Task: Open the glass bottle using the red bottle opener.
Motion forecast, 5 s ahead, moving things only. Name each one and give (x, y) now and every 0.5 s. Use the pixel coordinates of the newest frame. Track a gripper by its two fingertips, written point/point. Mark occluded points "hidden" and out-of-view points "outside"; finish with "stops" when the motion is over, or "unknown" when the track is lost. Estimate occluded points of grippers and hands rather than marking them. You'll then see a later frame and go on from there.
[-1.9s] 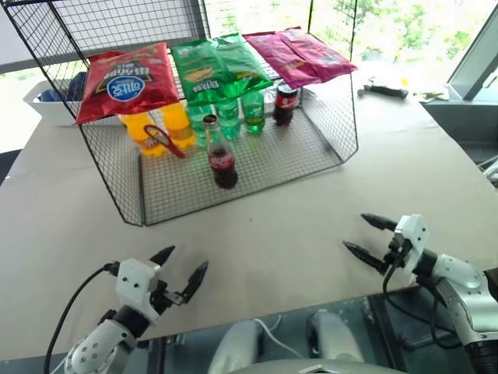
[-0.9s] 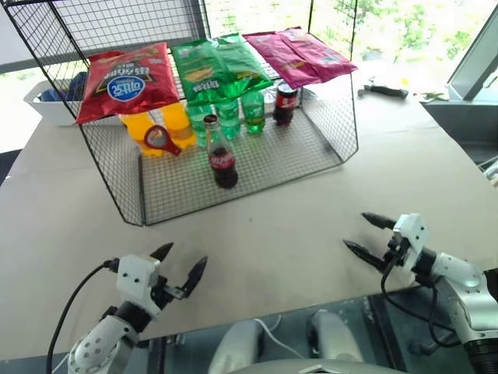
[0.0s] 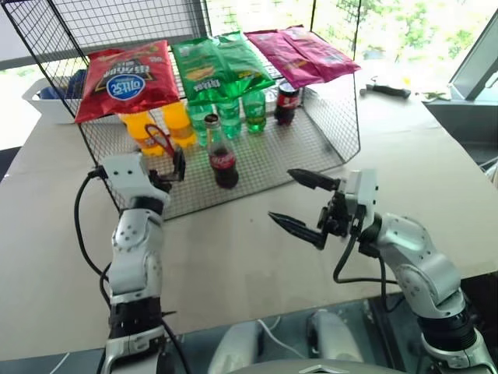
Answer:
red bottle opener: (160, 140) (161, 141) (160, 141) (163, 142) (172, 145) (179, 163) (240, 184) (263, 192) (268, 199) (290, 201) (342, 189)
left gripper: (140, 152)/(179, 146) (141, 140)/(180, 135) (153, 130)/(167, 133) (161, 134)/(167, 133) (171, 138)/(176, 136) (182, 154)/(186, 152) (245, 177)/(249, 175) (273, 186)/(276, 183) (280, 196)/(283, 193) (266, 194)/(275, 196) (228, 172)/(252, 185)
right gripper: (287, 171)/(268, 212) (281, 160)/(261, 203) (281, 158)/(259, 200) (280, 157)/(259, 200) (281, 158)/(259, 200) (287, 174)/(267, 211) (273, 217)/(260, 248) (263, 227)/(255, 247) (261, 232)/(256, 242) (278, 228)/(275, 233) (326, 206)/(324, 210)

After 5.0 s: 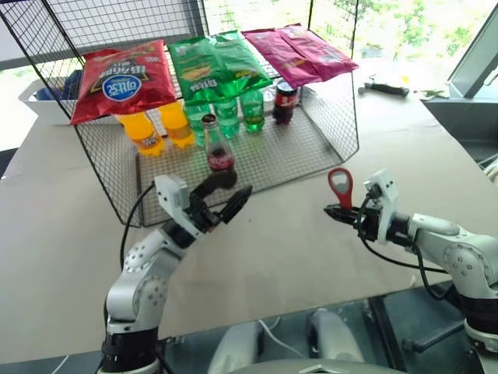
red bottle opener: (342, 189) (338, 173) (334, 157) (331, 149) (331, 150) (331, 149) (334, 146) (342, 143) (341, 143) (341, 143) (325, 146)
glass cola bottle: (219, 154) (221, 152) (223, 150) (224, 148) (223, 149) (264, 155) (283, 183) (286, 203) stops
red bottle cap: (209, 118) (210, 117) (212, 115) (212, 112) (210, 112) (256, 112) (282, 145) (289, 176) stops
left gripper: (228, 172)/(252, 185) (218, 158)/(245, 171) (207, 144)/(238, 157) (206, 138)/(239, 151) (208, 142)/(241, 153) (259, 149)/(285, 167) (280, 173)/(301, 197) (283, 182)/(306, 216) (291, 157)/(309, 191) (290, 167)/(310, 197) (291, 172)/(308, 192)
right gripper: (326, 206)/(324, 210) (323, 188)/(320, 192) (321, 170)/(317, 175) (320, 161)/(316, 165) (321, 161)/(316, 166) (321, 161)/(316, 165) (324, 158)/(320, 163) (331, 154)/(326, 159) (331, 154)/(326, 159) (331, 154)/(326, 159) (322, 147)/(316, 153)

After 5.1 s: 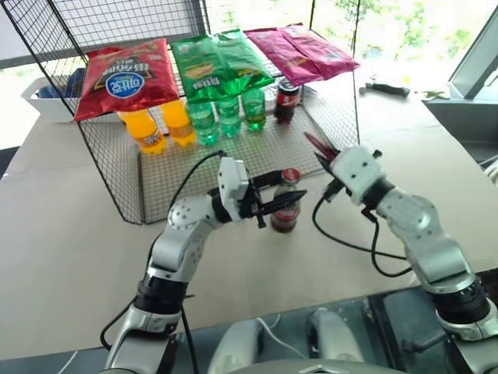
red bottle opener: (321, 146) (310, 175) (297, 175) (294, 174) (294, 169) (301, 170) (308, 164) (317, 151) (332, 151) (336, 159) (334, 177)
left gripper: (291, 173)/(307, 190) (289, 172)/(304, 189) (286, 171)/(302, 188) (284, 172)/(300, 188) (284, 170)/(299, 184) (290, 170)/(305, 185) (293, 169)/(308, 184) (294, 165)/(309, 179) (294, 166)/(307, 182) (289, 171)/(305, 192) (278, 179)/(298, 209)
right gripper: (320, 146)/(314, 152) (310, 158)/(307, 164) (300, 161)/(297, 165) (303, 154)/(300, 161) (303, 146)/(300, 153) (310, 145)/(306, 151) (316, 135)/(313, 142) (326, 117)/(323, 124) (334, 136)/(329, 144) (335, 155)/(327, 166) (343, 174)/(329, 182)

